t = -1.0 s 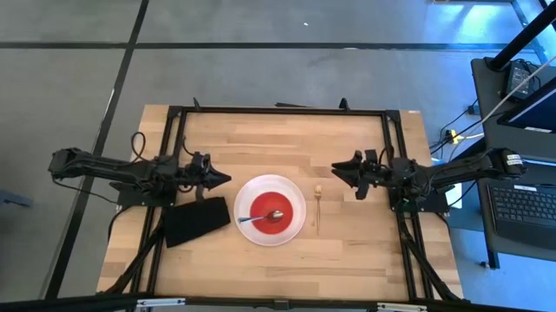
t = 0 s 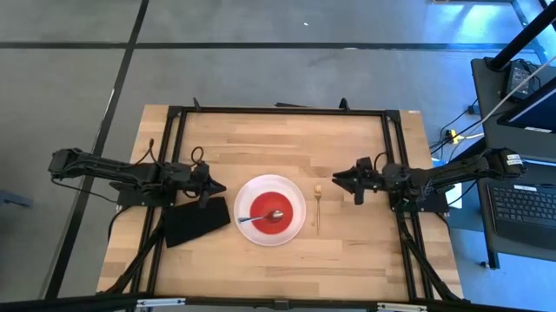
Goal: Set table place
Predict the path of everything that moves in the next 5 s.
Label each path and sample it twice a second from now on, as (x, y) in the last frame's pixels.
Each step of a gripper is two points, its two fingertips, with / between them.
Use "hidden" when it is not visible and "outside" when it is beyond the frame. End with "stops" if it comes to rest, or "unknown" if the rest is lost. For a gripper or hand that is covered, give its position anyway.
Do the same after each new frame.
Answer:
robot's left gripper: (227, 189)/(227, 190) (226, 189)/(227, 190) (226, 189)/(227, 190) (224, 183)/(224, 183) (220, 179)/(220, 179) stops
robot's right gripper: (331, 179)/(332, 174) (332, 187)/(334, 183) (333, 187)/(334, 184) (341, 177)/(340, 174) (353, 171)/(350, 168) (361, 167)/(357, 164) (358, 169)/(354, 166) (358, 169)/(354, 166) (351, 178)/(350, 170) (349, 187)/(348, 178) (349, 186)/(348, 179)

